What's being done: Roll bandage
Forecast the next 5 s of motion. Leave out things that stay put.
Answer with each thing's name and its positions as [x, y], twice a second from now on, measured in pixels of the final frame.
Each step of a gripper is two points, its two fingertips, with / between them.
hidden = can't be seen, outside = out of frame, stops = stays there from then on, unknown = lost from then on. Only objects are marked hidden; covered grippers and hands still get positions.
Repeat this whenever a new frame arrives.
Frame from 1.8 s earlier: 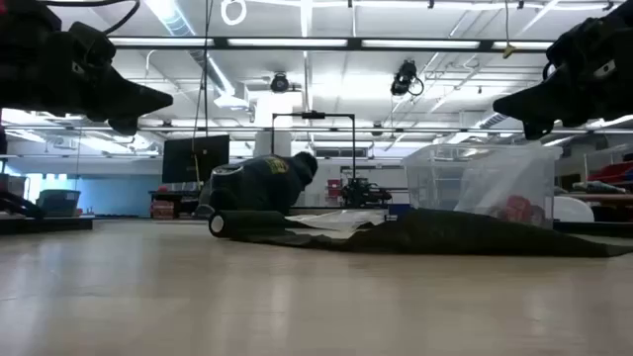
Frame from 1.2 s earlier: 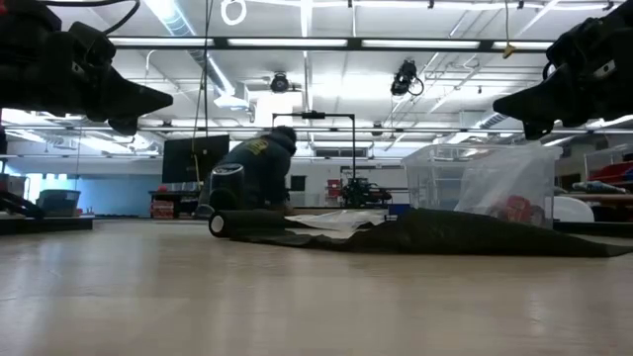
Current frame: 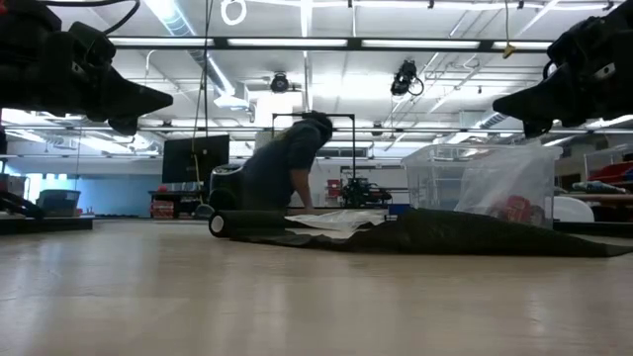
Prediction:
dark green bandage roll: [410, 233] [410, 233] [410, 233] [410, 233] [410, 233] [410, 233] [412, 238] [414, 243] [417, 247] [420, 251] [423, 254]
robot's left gripper: [171, 102]/[170, 101] [171, 102]/[170, 101] [171, 97]/[171, 96] [172, 70]/[171, 70] [171, 95]/[171, 94] [170, 101]/[170, 100] stops
robot's right gripper: [492, 105]/[491, 106] [493, 51]/[491, 53] [491, 77]/[486, 83] [522, 178]/[519, 187] [536, 222]/[534, 226] [524, 238]/[524, 239] [489, 168]/[489, 168] [546, 110]/[546, 111] outside outside outside

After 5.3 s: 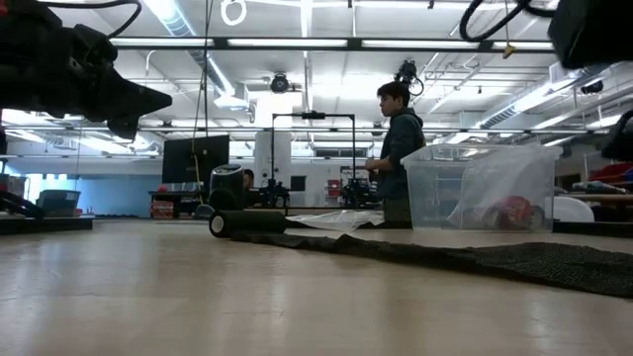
robot's left gripper: [169, 103]/[169, 102] [174, 137]/[173, 136] [190, 149]/[190, 149] [214, 169]/[214, 169] [249, 203]/[250, 204] [273, 219]/[273, 220] [257, 201]/[257, 201] [241, 211]/[241, 211] [249, 205]/[249, 205] [255, 198]/[255, 198] [246, 200]/[246, 200]
robot's right gripper: outside [378, 176]/[378, 176] [351, 165]/[351, 165] [373, 175]/[373, 175] [362, 176]/[362, 176] [363, 176]/[363, 176] [362, 176]/[362, 176] [365, 178]/[365, 178] [368, 178]/[368, 178] [370, 177]/[370, 178] [373, 181]/[373, 181]

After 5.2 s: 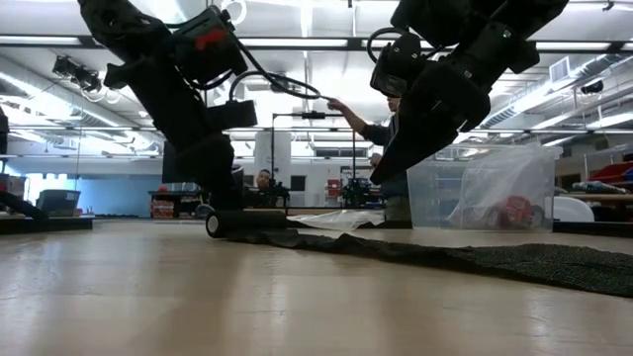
dark green bandage roll: [424, 255] [427, 255] [428, 255] [429, 255] [429, 255] [429, 255] [431, 255] [433, 255] stops
robot's left gripper: [242, 209]/[242, 210] [249, 221]/[249, 221] [250, 214]/[250, 214] [249, 180]/[249, 180] [248, 187]/[249, 186] [239, 208]/[246, 196] [243, 225]/[248, 219] [250, 214]/[252, 214] [245, 206]/[246, 206] [236, 201]/[238, 199] [240, 209]/[242, 209]
robot's right gripper: [373, 181]/[373, 181] [373, 181]/[373, 181] [355, 164]/[355, 164] [355, 163]/[355, 164] [354, 163]/[354, 163] [354, 162]/[354, 163] [354, 163]/[354, 163] [352, 161]/[351, 162] [340, 162]/[341, 163] [340, 162]/[341, 163] [337, 159]/[337, 159]

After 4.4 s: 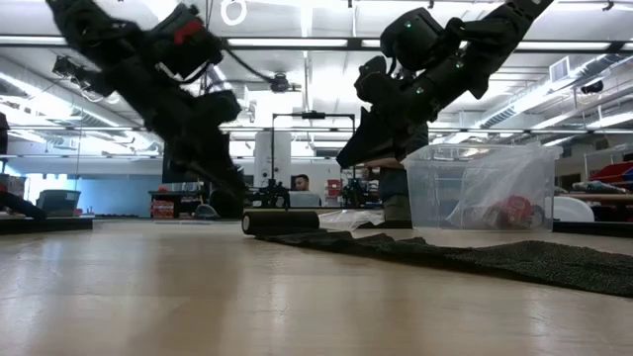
robot's left gripper: [239, 196]/[241, 194] [236, 205]/[238, 205] [269, 226]/[270, 226] [281, 222]/[281, 222] [279, 223]/[280, 223] [279, 223]/[279, 223] [278, 223]/[278, 223] [250, 171]/[250, 171] [236, 165]/[237, 165] [222, 186]/[222, 185] [228, 190]/[236, 178]
robot's right gripper: [339, 161]/[341, 164] [338, 160]/[339, 161] [335, 157]/[336, 157] [336, 154]/[336, 155] [521, 208]/[520, 209] outside outside outside outside [450, 140]/[446, 147] [346, 187]/[346, 187]

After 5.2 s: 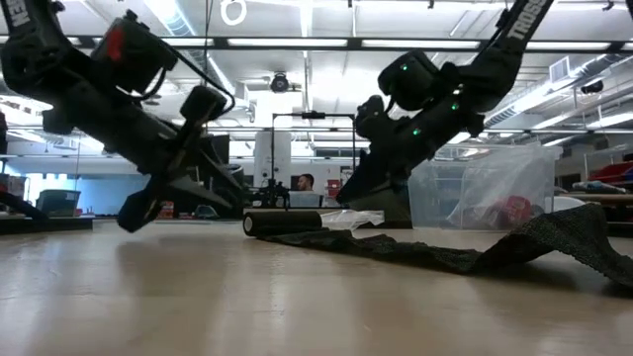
dark green bandage roll: [440, 253] [440, 253] [440, 253] [442, 253] [444, 253] [444, 253] [445, 251] [441, 248] [435, 246] [433, 245] [431, 237]
robot's left gripper: [230, 209]/[241, 192] [237, 218]/[249, 200] [239, 227]/[252, 211] [249, 220]/[262, 205] [254, 229]/[267, 214] [259, 223]/[270, 210] [279, 196]/[280, 195] [284, 177]/[285, 176] [283, 165]/[284, 165] stops
robot's right gripper: [337, 200]/[337, 200] [330, 197]/[330, 198] [335, 207]/[336, 207] [330, 216]/[330, 217] [328, 215]/[329, 215] [326, 212]/[326, 213] [324, 210]/[324, 210] [366, 156]/[364, 160] outside outside outside

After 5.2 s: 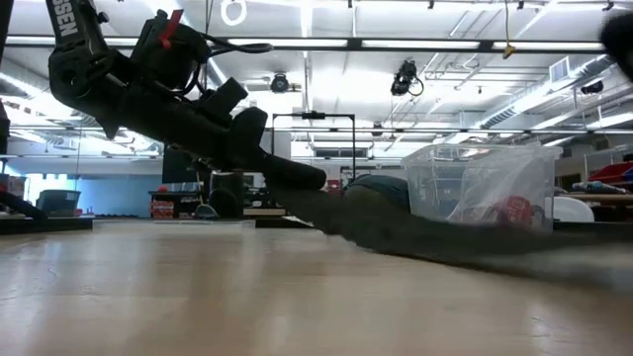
dark green bandage roll: [430, 231] [401, 104] [366, 102] [331, 100] [320, 86] [326, 64] [351, 20] [315, 8] [319, 40] [317, 81] [311, 114]
robot's left gripper: [277, 170]/[279, 169] [276, 175]/[277, 176] [280, 172]/[281, 173] [281, 171]/[281, 172] [282, 171]/[282, 172] [295, 114]/[295, 114] [301, 23]/[300, 22] outside outside outside outside
robot's right gripper: outside outside outside outside outside outside outside [330, 22]/[330, 22] [329, 103]/[329, 103] [334, 107]/[332, 107] [393, 49]/[386, 57]

